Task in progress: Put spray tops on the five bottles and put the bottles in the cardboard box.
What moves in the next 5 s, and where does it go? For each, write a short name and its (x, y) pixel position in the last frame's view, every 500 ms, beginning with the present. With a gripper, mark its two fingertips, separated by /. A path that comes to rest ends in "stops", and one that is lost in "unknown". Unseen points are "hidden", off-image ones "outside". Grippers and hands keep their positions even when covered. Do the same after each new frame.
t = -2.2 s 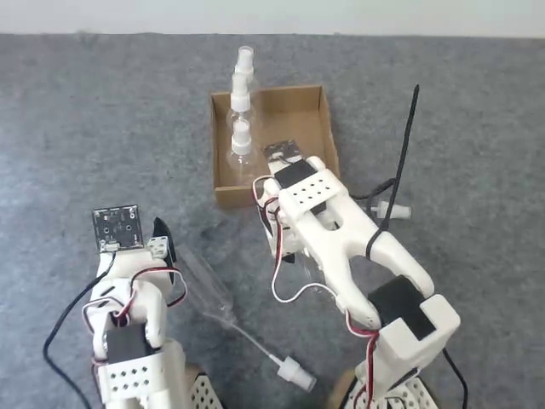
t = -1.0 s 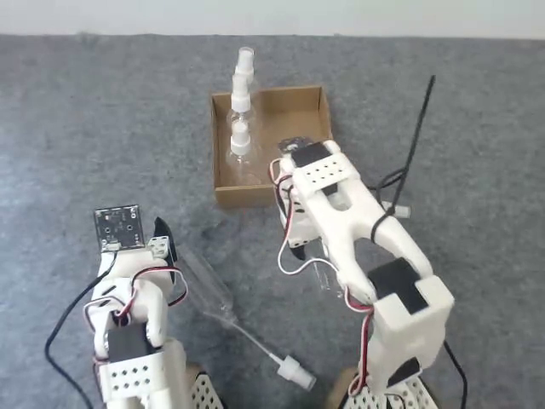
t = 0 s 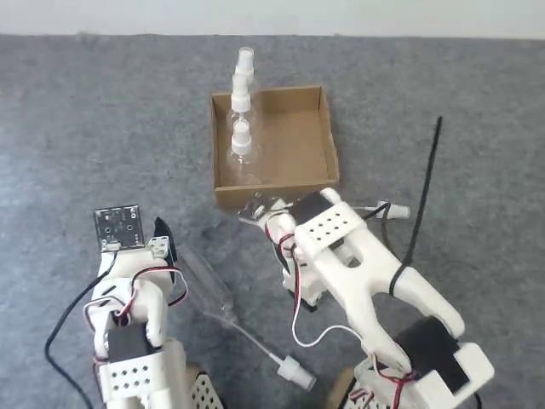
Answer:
clear plastic bottle: hidden hidden hidden hidden (313, 283) (313, 283) (311, 286) (310, 288) hidden hidden (440, 222)
left gripper: (124, 221)/(158, 217) (124, 221)/(158, 217) (124, 221)/(158, 217) (124, 221)/(158, 217) (124, 221)/(158, 217) (124, 221)/(158, 217) (124, 221)/(158, 217) (126, 220)/(159, 217) (135, 217)/(168, 216) (150, 217)/(183, 222) (196, 237)/(223, 265)
right gripper: (310, 308)/(338, 285) (303, 305)/(333, 276) (299, 306)/(330, 274) (297, 304)/(329, 274) (296, 305)/(328, 274) (293, 301)/(326, 273) (295, 306)/(323, 278) (305, 302)/(328, 276) (342, 262)/(369, 245) (381, 227)/(412, 219) (425, 211)/(457, 214)

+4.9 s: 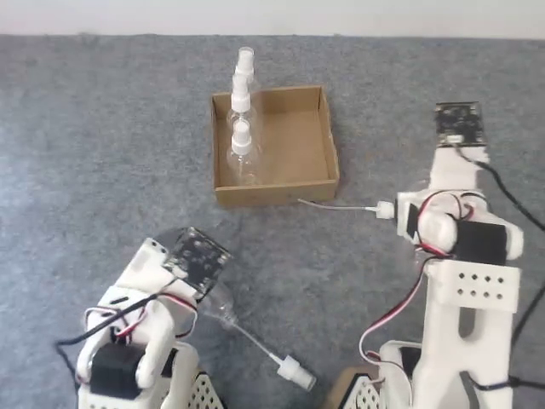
clear plastic bottle: (434, 226) (464, 209) (473, 209) (473, 209) (479, 208) (491, 208) (494, 210) (497, 212) (498, 213) (498, 213) hidden
white spray top with tube: (274, 358) (274, 358) (274, 358) (274, 358) (275, 358) (278, 352) (285, 341) (291, 329) (296, 285) (294, 297) (293, 302)
clear plastic bottle: (204, 285) (204, 285) (204, 285) (204, 285) (204, 285) (205, 284) (206, 282) (207, 280) (208, 269) (209, 268) (212, 268)
left gripper: (186, 228)/(214, 253) (238, 271)/(261, 310) (258, 314)/(259, 356) (271, 337)/(264, 376) (279, 342)/(272, 371) (278, 342)/(273, 364) (276, 331)/(272, 349) (274, 319)/(272, 333) (272, 277)/(272, 289) (262, 277)/(267, 289) (292, 283)/(295, 320)
right gripper: (419, 213)/(451, 214) (451, 203)/(482, 212) (462, 199)/(492, 212) (462, 199)/(492, 212) (469, 199)/(498, 212) (480, 198)/(509, 213) (483, 199)/(511, 215) (487, 201)/(514, 217) (488, 201)/(515, 217) (488, 201)/(515, 217) (513, 210)/(538, 228)

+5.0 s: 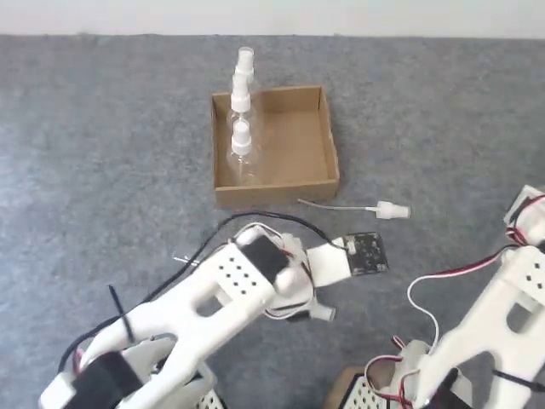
white spray top with tube: (293, 302) (293, 302) hidden hidden (290, 291) (290, 292) (290, 292) (290, 288) hidden hidden hidden
clear plastic bottle: (212, 268) (215, 268) (213, 274) (205, 288) (204, 290) (205, 289) (205, 287) (207, 283) stops
left gripper: (292, 283)/(295, 320) (310, 291)/(313, 329) (310, 298)/(313, 320) (307, 287)/(310, 308) (307, 283)/(310, 304) (308, 281)/(310, 305) (308, 281)/(310, 312) (310, 280)/(312, 301) (313, 259)/(317, 279) (312, 221)/(322, 239) (310, 182)/(328, 198)
right gripper: (513, 210)/(538, 228) (513, 210)/(538, 228) (513, 210)/(538, 228) (513, 210)/(538, 228) (510, 208)/(536, 227) (510, 208)/(536, 227) (510, 208)/(536, 227) (510, 208)/(536, 227) (510, 208)/(536, 227) (503, 203)/(529, 221) (496, 199)/(523, 216)

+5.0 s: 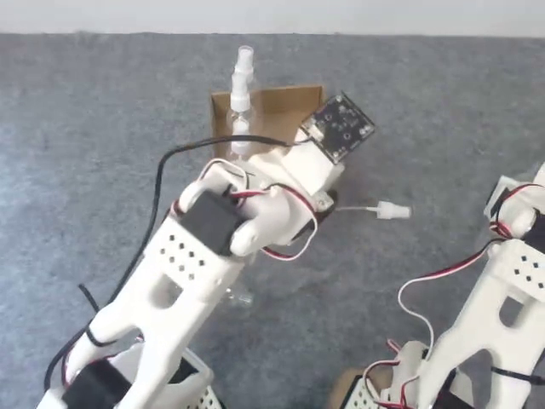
clear plastic bottle: hidden (473, 204) (395, 196) (343, 203) (328, 217) (304, 227) (280, 237) (266, 243) stops
white spray top with tube: hidden (264, 158) (217, 138) (186, 141) (159, 142) (165, 154) (172, 165) (181, 175) (196, 183) (222, 194) (237, 214)
left gripper: (310, 182)/(328, 198) (266, 133)/(290, 141) (202, 111)/(238, 113) (162, 117)/(198, 112) (130, 124)/(166, 113) (135, 137)/(172, 125) (140, 149)/(178, 137) (150, 158)/(187, 147) (169, 162)/(202, 155) (200, 173)/(231, 171) (211, 173)/(252, 177)
right gripper: (496, 199)/(523, 216) (458, 193)/(489, 202) (379, 189)/(412, 186) (320, 201)/(353, 187) (292, 209)/(329, 189) (271, 223)/(304, 197) (250, 237)/(280, 206) (237, 245)/(265, 210) (237, 245)/(265, 210) (235, 244)/(262, 208) (233, 244)/(261, 208)

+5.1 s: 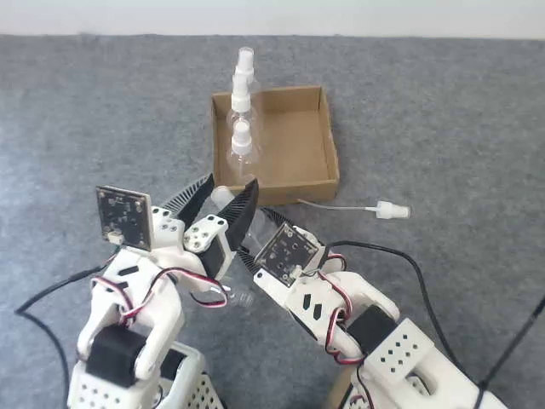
clear plastic bottle: (267, 242) (266, 241) (265, 240) (263, 243) (267, 242) (274, 239) (318, 192) (318, 124) (306, 95) (304, 98) (299, 105)
white spray top with tube: (239, 218) (241, 219) (243, 220) (254, 226) (264, 225) (270, 221) (317, 171) (319, 101) (307, 73) (306, 76) (302, 83)
left gripper: (212, 173)/(256, 178) (194, 175)/(237, 177) (176, 178)/(217, 175) (196, 183)/(236, 185) (178, 186)/(220, 187) (128, 187)/(173, 180) (107, 209)/(147, 198) (120, 220)/(158, 210) stops
right gripper: (233, 244)/(261, 208) (233, 243)/(261, 208) (233, 242)/(261, 209) (235, 244)/(267, 211) (243, 244)/(277, 212) (255, 242)/(289, 210) (292, 181)/(335, 162) (290, 116)/(341, 94) (286, 89)/(327, 77) (287, 89)/(324, 80) (285, 97)/(318, 90)

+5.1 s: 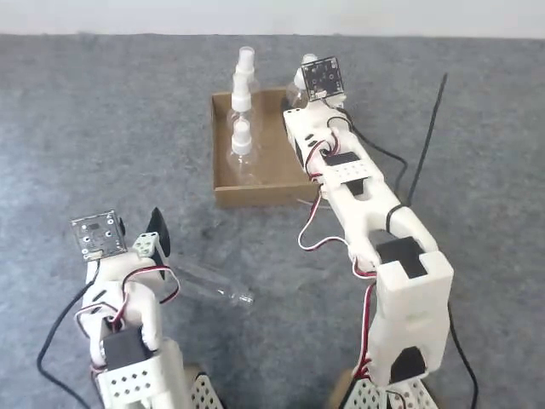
left gripper: (120, 217)/(157, 207) (120, 217)/(157, 207) (120, 217)/(157, 207) (120, 217)/(157, 207) (120, 217)/(157, 207) (109, 220)/(146, 209) (89, 232)/(124, 217) (68, 244)/(100, 227) (47, 256)/(76, 236) stops
right gripper: (284, 100)/(317, 92) (287, 99)/(325, 91) (290, 103)/(329, 93) (294, 110)/(333, 100) (302, 129)/(341, 119) (298, 174)/(336, 159) (269, 215)/(303, 194) (236, 254)/(266, 227) (204, 293)/(228, 260) (195, 297)/(219, 263) (201, 297)/(223, 264)

